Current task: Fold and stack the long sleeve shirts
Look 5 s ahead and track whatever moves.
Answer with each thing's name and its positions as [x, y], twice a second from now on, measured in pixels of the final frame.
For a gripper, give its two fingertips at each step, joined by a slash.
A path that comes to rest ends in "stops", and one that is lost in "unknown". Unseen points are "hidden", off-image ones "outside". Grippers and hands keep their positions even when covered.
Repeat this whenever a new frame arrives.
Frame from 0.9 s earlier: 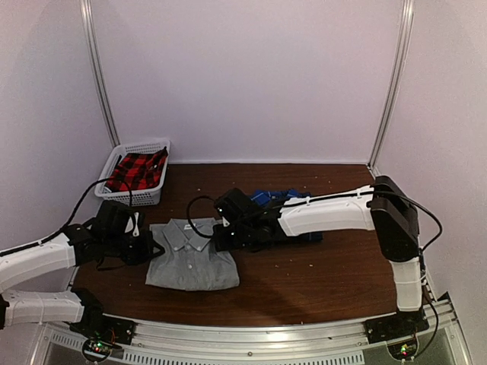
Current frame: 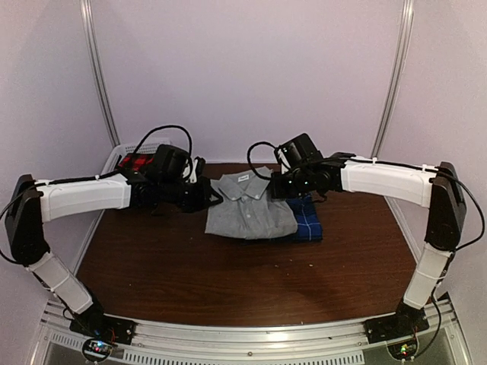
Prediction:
grey button-up shirt: [249, 208] [263, 209] [278, 211] [276, 213] [276, 214] [276, 214] [276, 214] [276, 214] [276, 214] [302, 218] [332, 224]
blue plaid shirt: [277, 217] [277, 217] [277, 217] [277, 217] [277, 217] [277, 217] [277, 217] [277, 217] [277, 217] [302, 222] [330, 228]
robot's left gripper: [221, 201]/[221, 201] [247, 202]/[248, 202] [249, 206]/[250, 206] [240, 214]/[245, 212] [237, 204]/[242, 203] [227, 195]/[235, 193] [175, 164]/[200, 160] [147, 190]/[173, 187] [146, 196]/[171, 192] [147, 198]/[172, 194] [150, 201]/[176, 197]
robot's right gripper: [273, 190]/[273, 190] [301, 185]/[301, 185] [304, 194]/[306, 194] [313, 190]/[323, 190] [311, 221]/[314, 222] [310, 218]/[318, 219] [248, 190]/[272, 190] [202, 202]/[225, 201] [206, 211]/[229, 212] [232, 206]/[255, 211] [273, 209]/[296, 218]

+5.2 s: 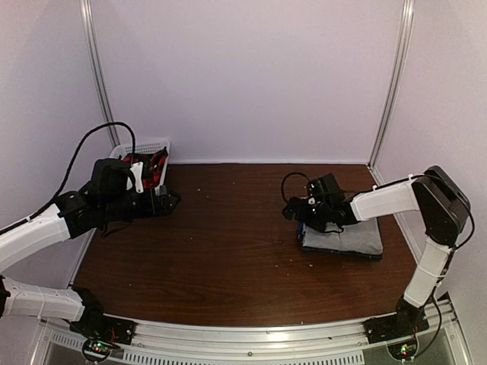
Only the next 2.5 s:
grey button-up shirt: [342, 227] [356, 230] stops
blue plaid shirt: [340, 230] [354, 233] stops
robot's left gripper: [154, 202]/[180, 197] [161, 202]/[186, 198] [164, 204]/[188, 199] [166, 203]/[189, 198] [167, 204]/[191, 199] [178, 187]/[202, 185]
robot's right gripper: [284, 211]/[306, 221] [304, 220]/[327, 230] [312, 222]/[335, 232] [289, 237]/[313, 244] [285, 215]/[310, 220] [312, 163]/[336, 171]

